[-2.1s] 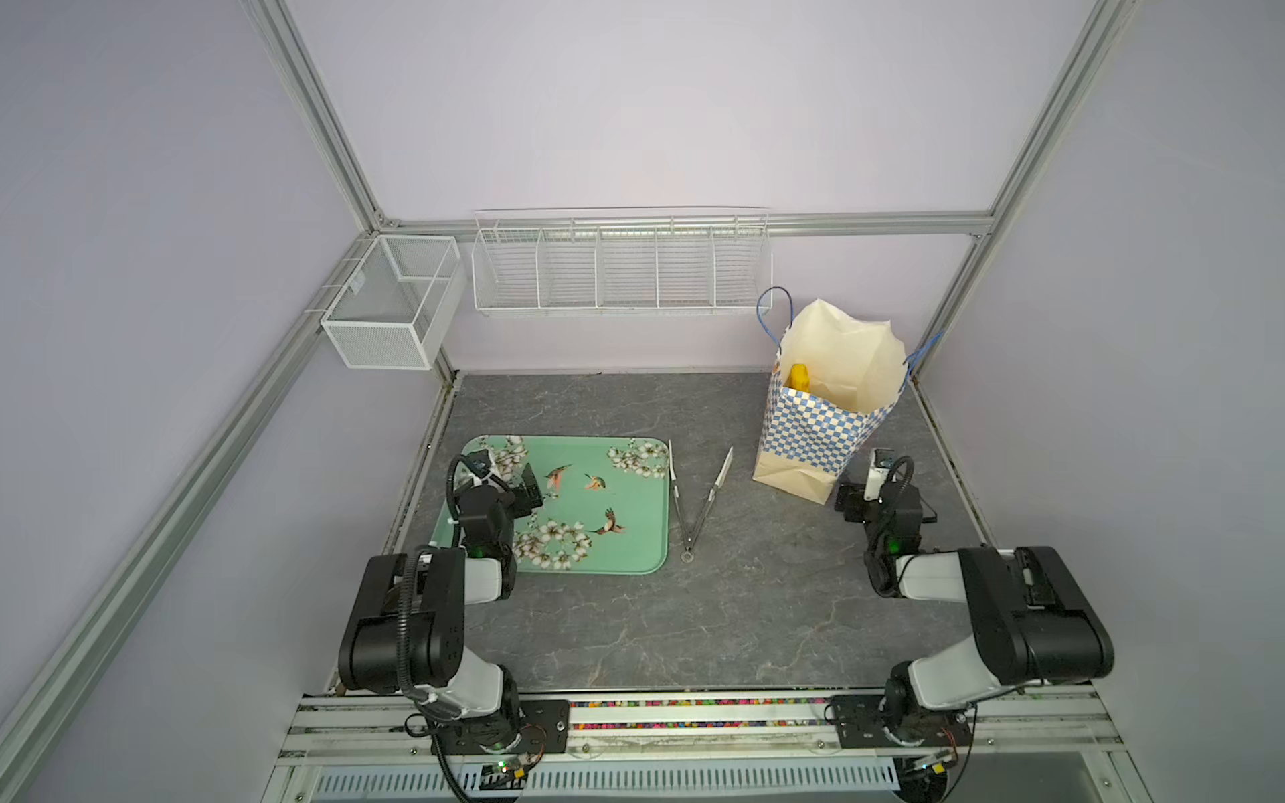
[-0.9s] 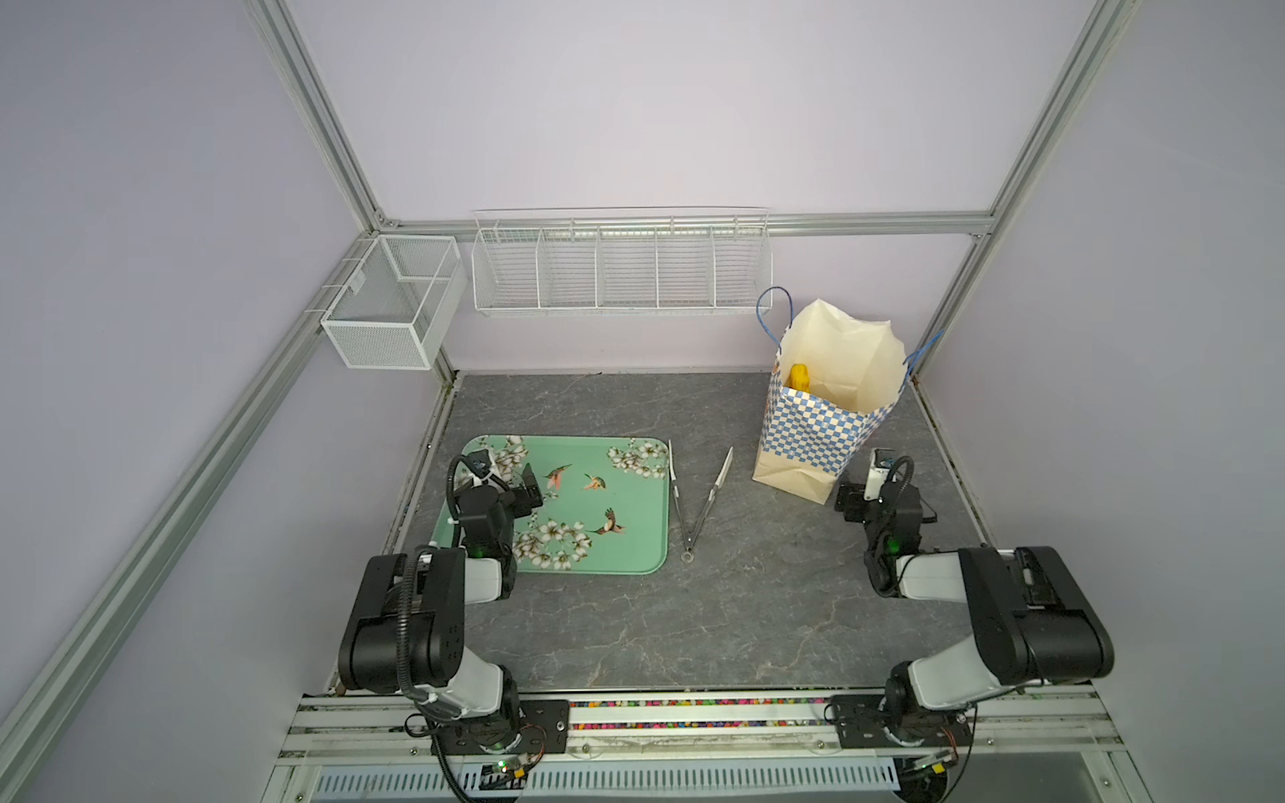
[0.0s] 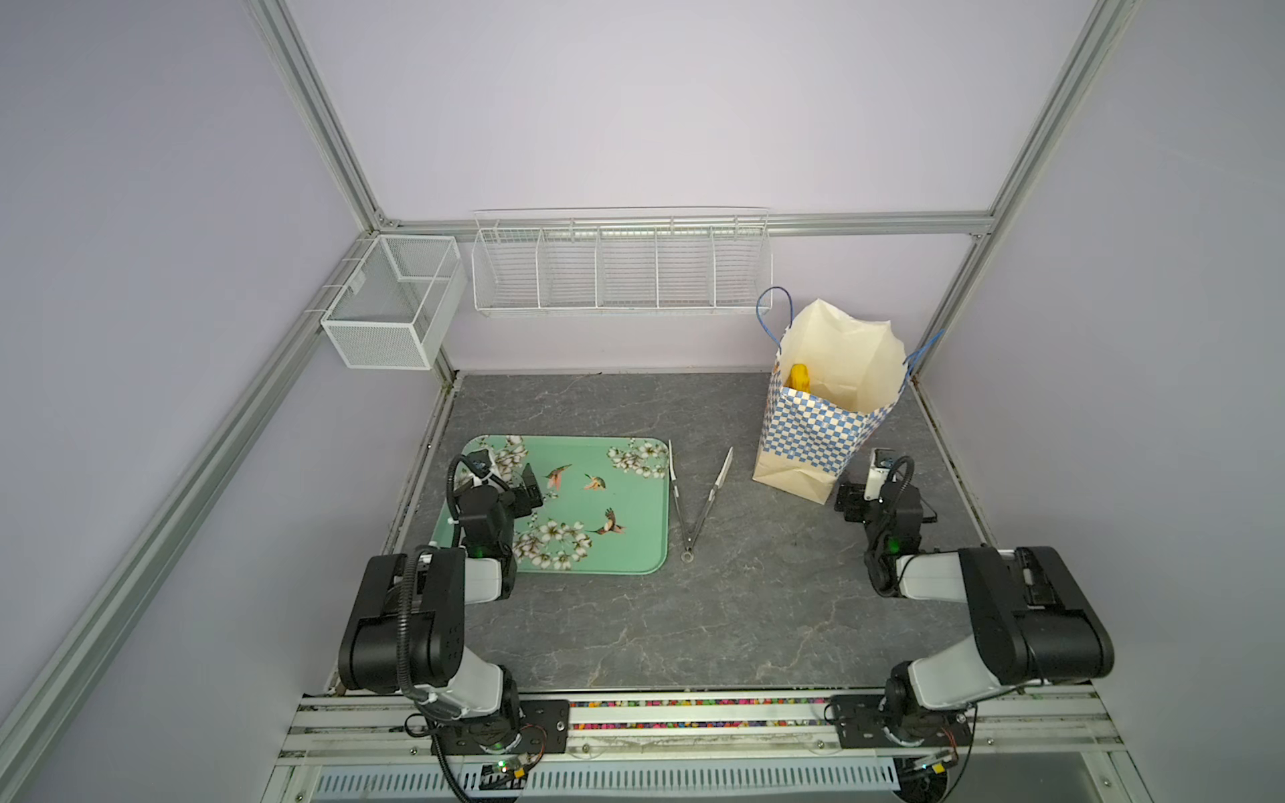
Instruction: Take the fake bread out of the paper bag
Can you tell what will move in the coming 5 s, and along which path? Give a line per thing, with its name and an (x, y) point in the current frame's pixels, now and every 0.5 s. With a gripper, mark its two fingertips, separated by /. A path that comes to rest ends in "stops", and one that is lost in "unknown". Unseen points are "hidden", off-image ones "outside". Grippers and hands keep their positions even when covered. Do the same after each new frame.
metal tongs with white tips: (697, 496) (697, 496) (697, 496) (697, 496) (697, 496) (698, 495) (694, 485) (682, 470) (700, 460) (719, 459) (731, 459)
left gripper: (506, 472)/(530, 468) (504, 452)/(530, 448) (617, 475)/(639, 473) (682, 513)/(707, 516) (690, 510)/(720, 516) (689, 511)/(718, 517) (680, 506)/(704, 510) (663, 499)/(683, 501) (679, 494)/(694, 500) (696, 494)/(704, 506) (709, 496)/(712, 510)
right gripper: (839, 488)/(861, 486) (853, 466)/(873, 468) (818, 494)/(827, 514) (780, 527)/(784, 553) (773, 530)/(777, 558) (770, 527)/(774, 555) (763, 514)/(773, 544) (756, 498)/(773, 530) (749, 470)/(767, 502) (743, 443)/(762, 476) (738, 427)/(758, 458)

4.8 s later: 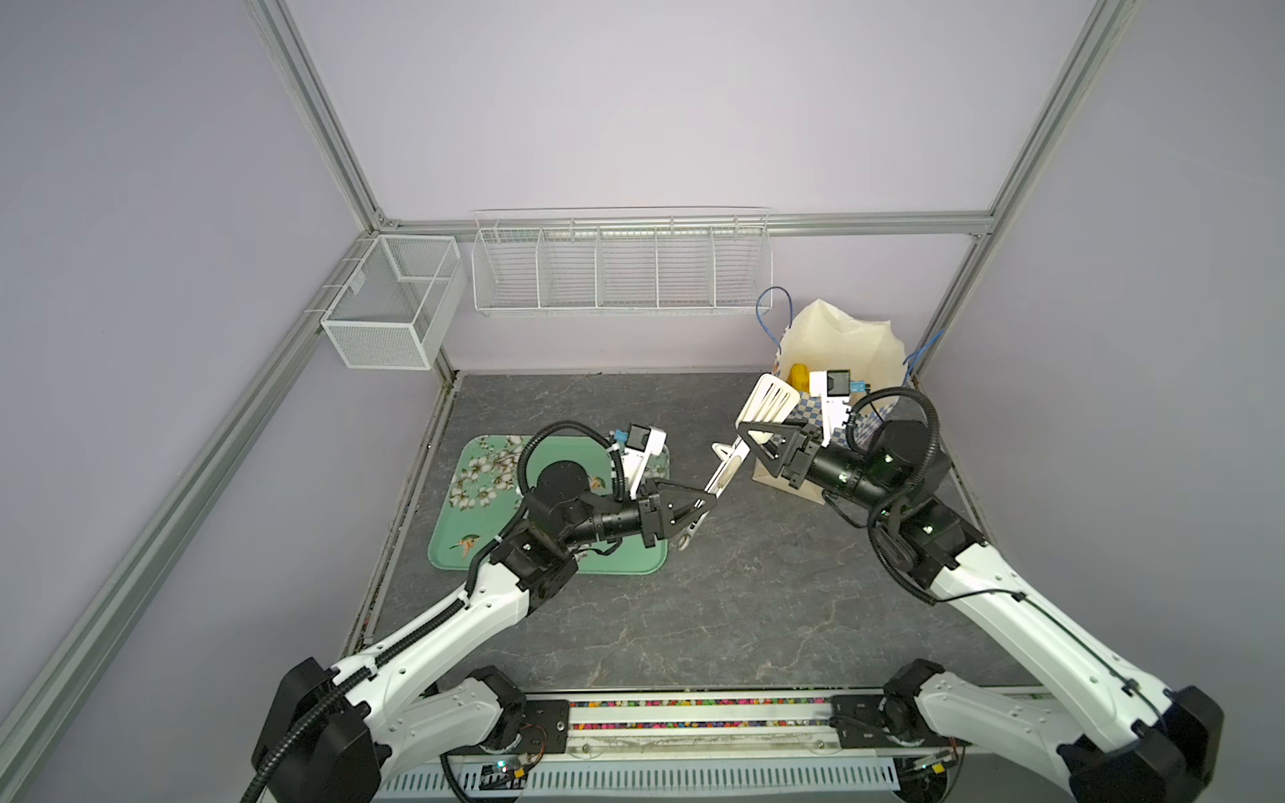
metal tongs with white tips: (731, 458) (730, 459) (725, 455) (708, 444) (672, 430) (639, 427) (620, 433) (600, 440) (601, 432) (607, 431) (632, 460)
blue checkered paper bag: (827, 401) (827, 401) (827, 401) (827, 401) (827, 401) (827, 401) (826, 401) (817, 401) (806, 422) (801, 455) (792, 463)
ridged bread loaf: hidden hidden hidden hidden hidden hidden hidden (847, 416) (822, 432) (822, 458) (826, 486)
golden croissant: (799, 381) (799, 381) (799, 381) (799, 381) (799, 381) (799, 381) (799, 382) (799, 385) (793, 401) (772, 447) (764, 451)
left gripper: (707, 494)/(711, 510) (713, 497)/(715, 509) (720, 492)/(725, 505) (714, 479)/(714, 493) (670, 460)/(682, 468) (625, 454)/(645, 460) (606, 455)/(627, 461) (586, 459)/(608, 465) (581, 455)/(603, 463) (585, 455)/(607, 463) (609, 478)/(628, 489)
right gripper: (739, 426)/(759, 458) (735, 427)/(755, 457) (728, 426)/(749, 453) (736, 417)/(745, 442) (828, 390)/(831, 413) (882, 367)/(876, 393) (880, 367)/(875, 391) (851, 372)/(854, 386) (829, 415)/(835, 424) (835, 410)/(841, 418) (819, 438)/(825, 444)

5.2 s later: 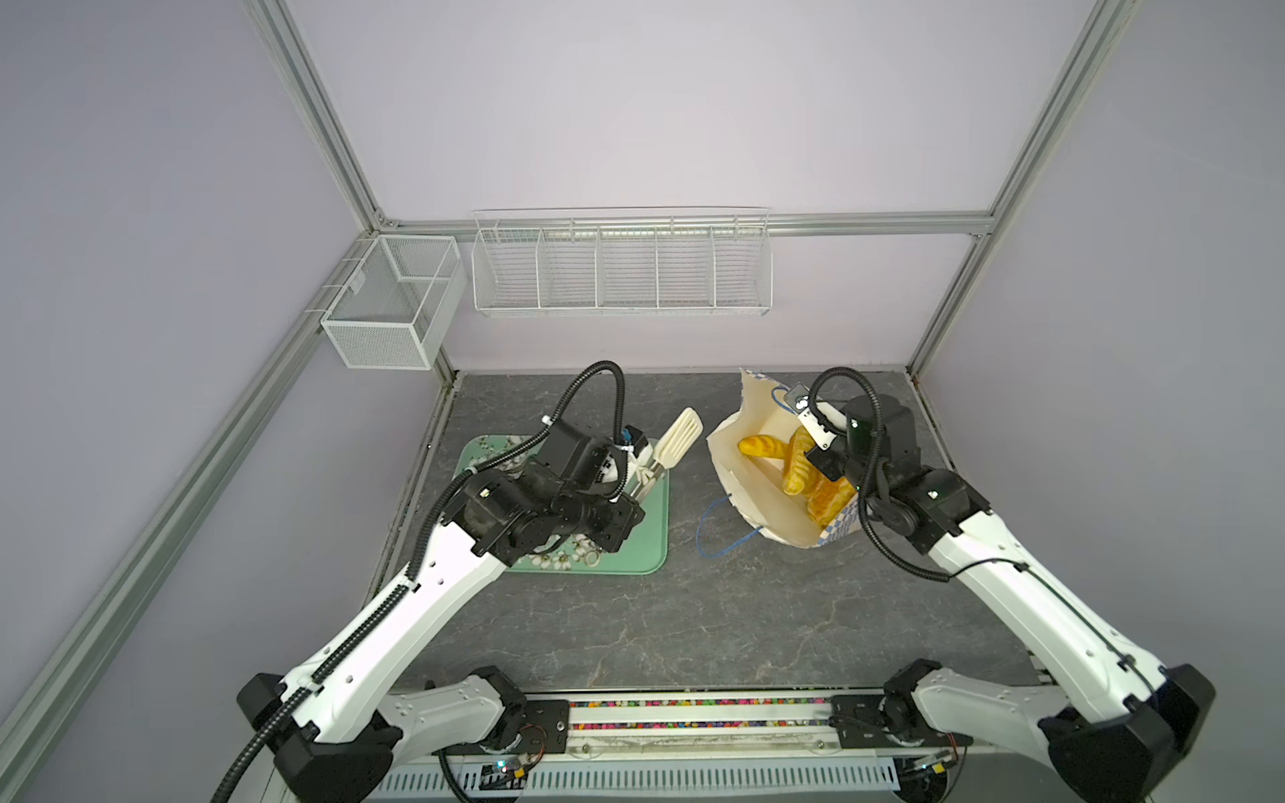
metal tongs with white tips: (645, 474) (695, 516) (723, 514) (729, 502) (735, 504) (731, 502) (719, 501) (686, 510) (632, 515) (592, 503) (608, 499)
blue checkered paper bag: (787, 464) (775, 478) (777, 479) (777, 480) (775, 482) stops
ridged bread loaf: (797, 464) (765, 474) (770, 475) (767, 476) (765, 478) (763, 474) (759, 469) (742, 465) (689, 456) (630, 447) (645, 468)
ridged bread loaf: (827, 498) (805, 496) (807, 501) (807, 502) (805, 502) (801, 498) stops
golden bread roll: (839, 496) (817, 502) (817, 505) (817, 506) (815, 506) hidden hidden hidden hidden (816, 503) (814, 509)
left gripper: (620, 490)/(639, 502) (673, 520)/(687, 534) (704, 517)/(719, 531) (711, 504)/(727, 518) (715, 506)/(729, 520) (713, 504)/(727, 518) (701, 506)/(715, 520) (665, 518)/(681, 530) (609, 532)/(626, 543) (573, 519)/(593, 528) (588, 506)/(606, 518)
right gripper: (809, 454)/(815, 460) (797, 468)/(803, 476) (794, 474)/(800, 482) (793, 478)/(799, 486) (787, 478)/(793, 486) (783, 476)/(789, 484) (780, 475)/(786, 483) (777, 469)/(783, 477) (781, 465)/(787, 473) (793, 476)/(799, 484) (809, 501)/(815, 509)

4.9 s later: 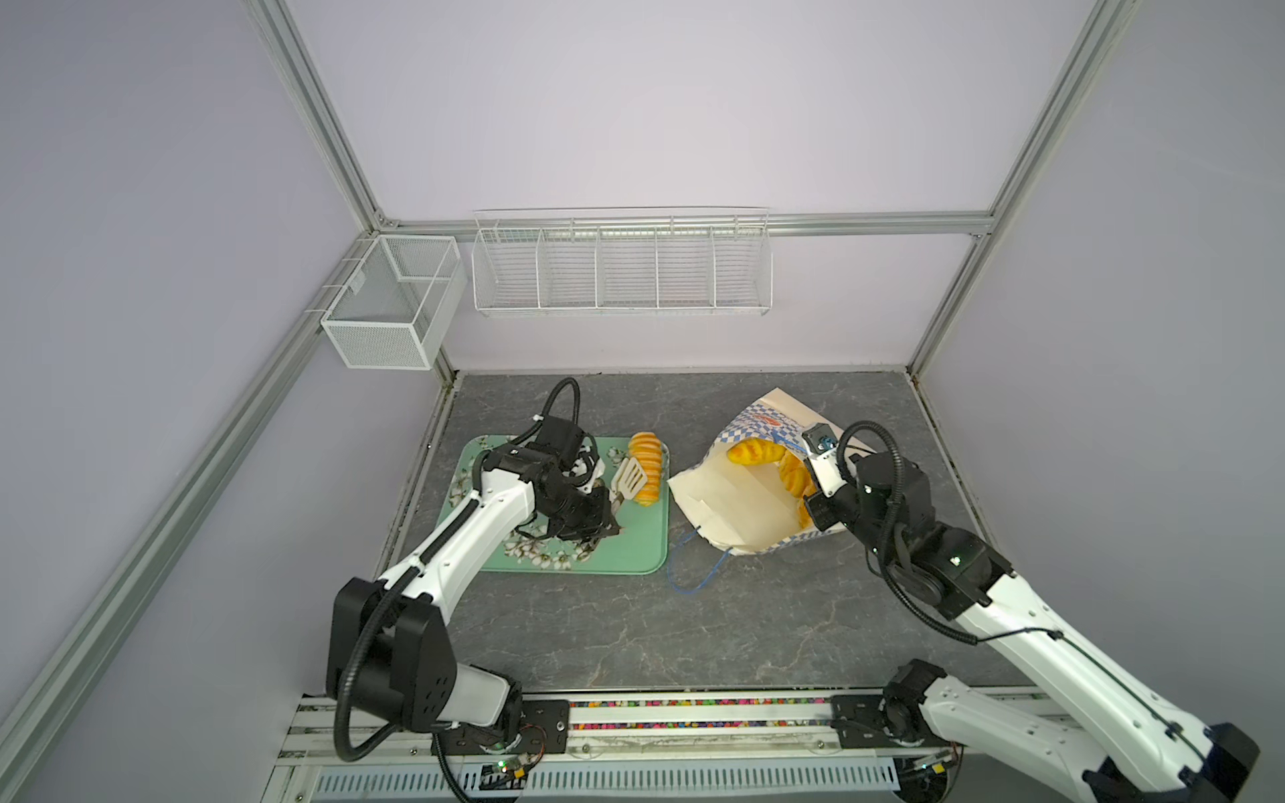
metal tongs with white tips: (606, 500) (612, 494) (609, 492) (605, 491) (605, 489) (662, 511) (679, 521) (726, 530) (768, 531) (783, 528) (793, 528)
blue checkered paper bag: (763, 476) (777, 490) (780, 490) (781, 490) (782, 490) (787, 492) (785, 493) (789, 499) (803, 512) stops
ridged bread loaf: (801, 488) (807, 494) (807, 494) (807, 494) (807, 494) (807, 498) (808, 498) (811, 501) stops
golden bread roll: (811, 506) (825, 520) (825, 520) (825, 520) (825, 520) (821, 518) (823, 519) (828, 523) (829, 528) (829, 528) hidden
left gripper: (586, 508)/(604, 520) (594, 500)/(610, 512) (591, 497)/(608, 509) (587, 495)/(603, 507) (586, 495)/(602, 507) (634, 527)/(650, 539) (652, 535)/(667, 549) (701, 538)/(713, 554) (747, 536)/(759, 552) (765, 530)/(777, 546) (775, 532)/(789, 546)
right gripper: (807, 500)/(813, 508) (815, 504)/(821, 512) (812, 502)/(818, 510) (809, 502)/(815, 510) (807, 501)/(813, 509) (791, 493)/(797, 502) (798, 495)/(804, 503) (810, 504)/(816, 512) (823, 522)/(829, 530) stops

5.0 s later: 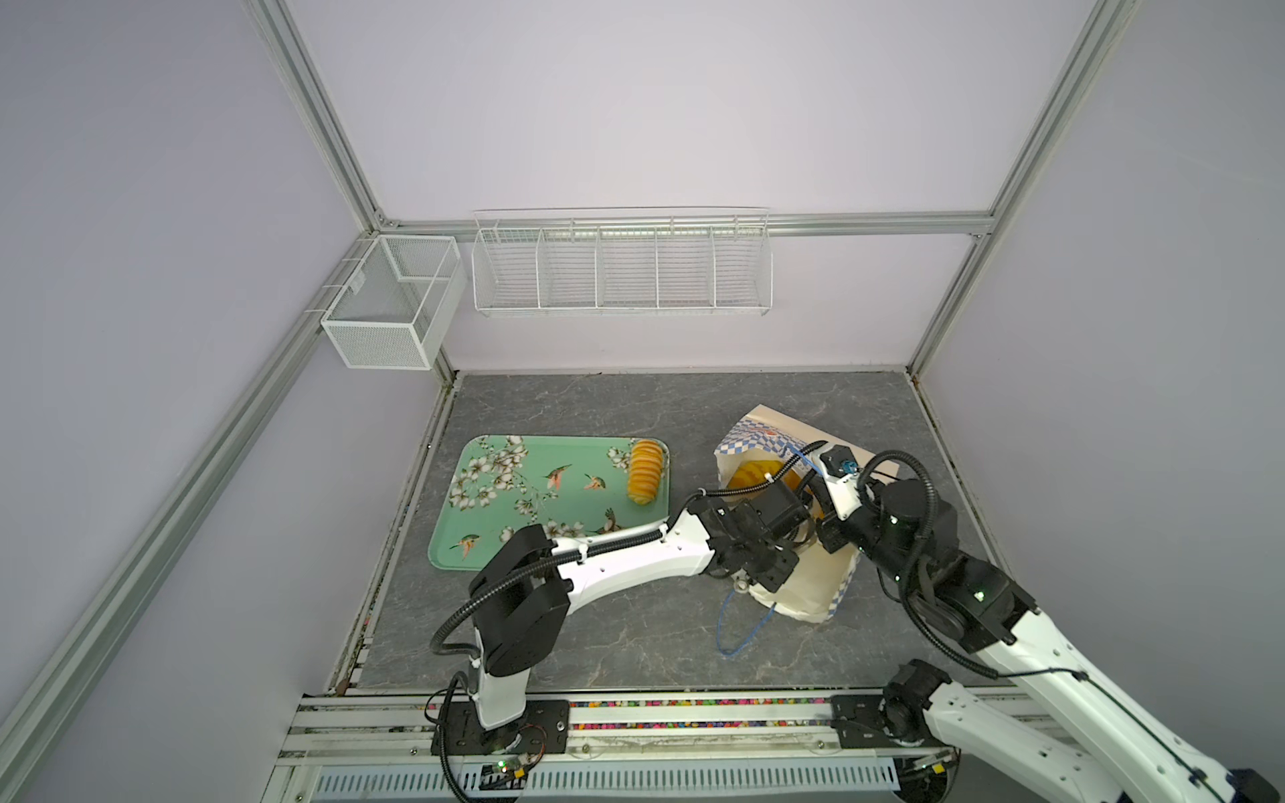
metal tongs with white tips: (793, 528) (791, 522) (761, 522) (750, 523) (753, 531) (760, 537) (753, 530) (731, 516) (665, 514) (567, 500) (572, 480)
blue checkered paper bag: (801, 512) (801, 500) (797, 501) (794, 502) (793, 502) (794, 502) (794, 497) (787, 493) (783, 486) (765, 473) (770, 470)
ridged bread loaf: (813, 508) hidden (775, 512) (777, 512) (778, 512) (779, 512) (775, 504) (758, 477) (711, 460) (590, 460) hidden
golden croissant: (757, 476) (757, 472) (760, 473) (759, 474) (757, 473) (758, 472) (761, 467) (758, 461) (754, 458) (750, 449) (752, 446)
left gripper: (775, 532)/(789, 546) (774, 526)/(789, 540) (740, 530)/(759, 542) (728, 534)/(748, 543) (732, 547)/(754, 554) (741, 555)/(763, 561) (734, 548)/(757, 554) (710, 534)/(732, 543) (640, 534)/(661, 543) (548, 520)/(572, 524) (554, 494)/(576, 499)
right gripper: (817, 524)/(823, 532) (817, 522)/(823, 530) (813, 522)/(819, 530) (809, 518)/(815, 526) (807, 516)/(813, 524) (808, 516)/(814, 524) (809, 506)/(816, 514) (796, 478)/(802, 486) (778, 464)/(784, 472) (768, 448)/(774, 456) (770, 446)/(777, 454)

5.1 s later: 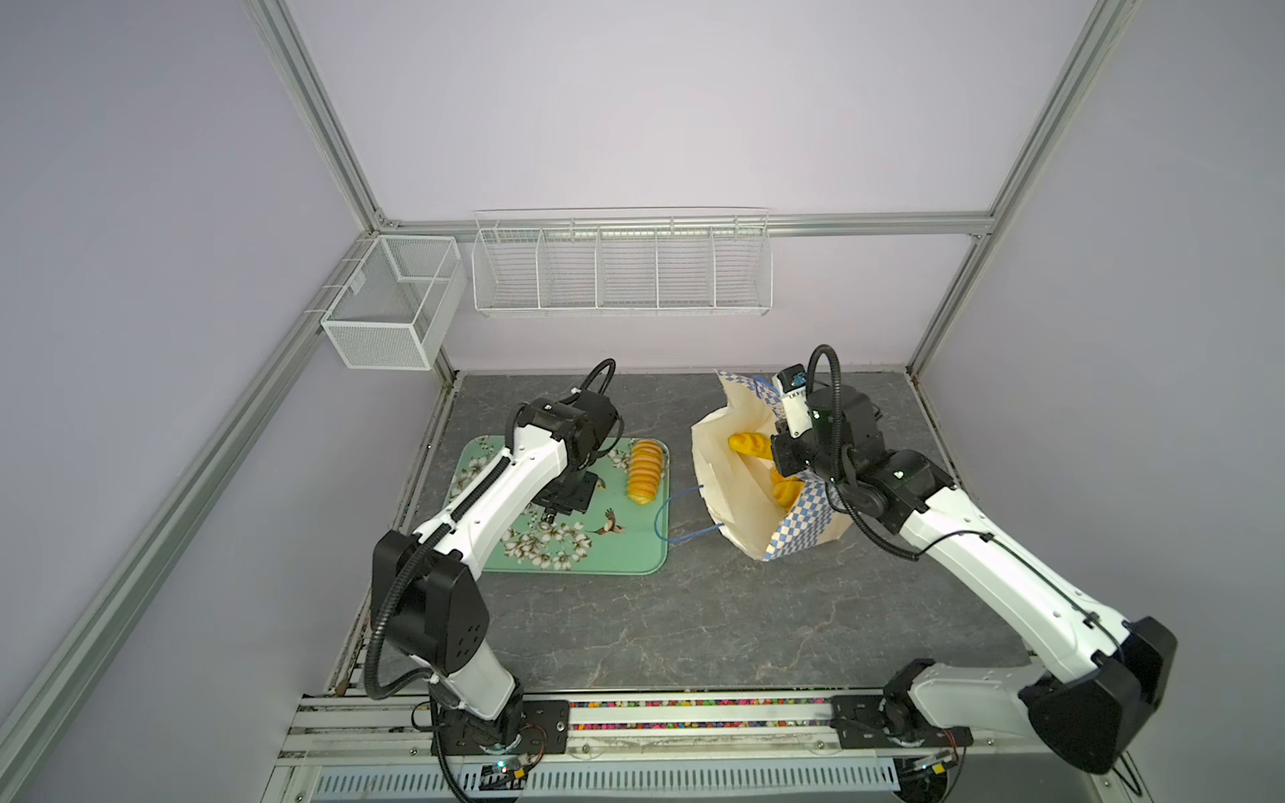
metal tongs with white tips: (574, 478) (586, 474) (596, 480) (606, 487) (621, 492) (622, 489) (608, 466) (625, 449) (707, 503) (734, 518) (742, 518)
blue checkered paper bag: (771, 470) (767, 470) (767, 472) (766, 472) (765, 472) (767, 472) (761, 473) (759, 477) (770, 487) (775, 495) (779, 501)
left gripper: (556, 490)/(578, 496) (568, 484)/(590, 492) (578, 488)/(598, 498) (588, 495)/(608, 505) (603, 501)/(623, 511) (604, 499)/(626, 509) (588, 485)/(610, 493) (602, 476)/(624, 484) (689, 523)/(711, 530) (716, 534)/(735, 543) (720, 530)/(736, 543)
right gripper: (771, 446)/(777, 454) (777, 450)/(783, 458) (777, 450)/(783, 458) (778, 450)/(784, 459) (779, 452)/(785, 460) (779, 452)/(785, 460) (783, 458)/(789, 466) (791, 466)/(797, 475) (793, 472)/(799, 480) (798, 481)/(804, 489) (805, 490)/(811, 498)

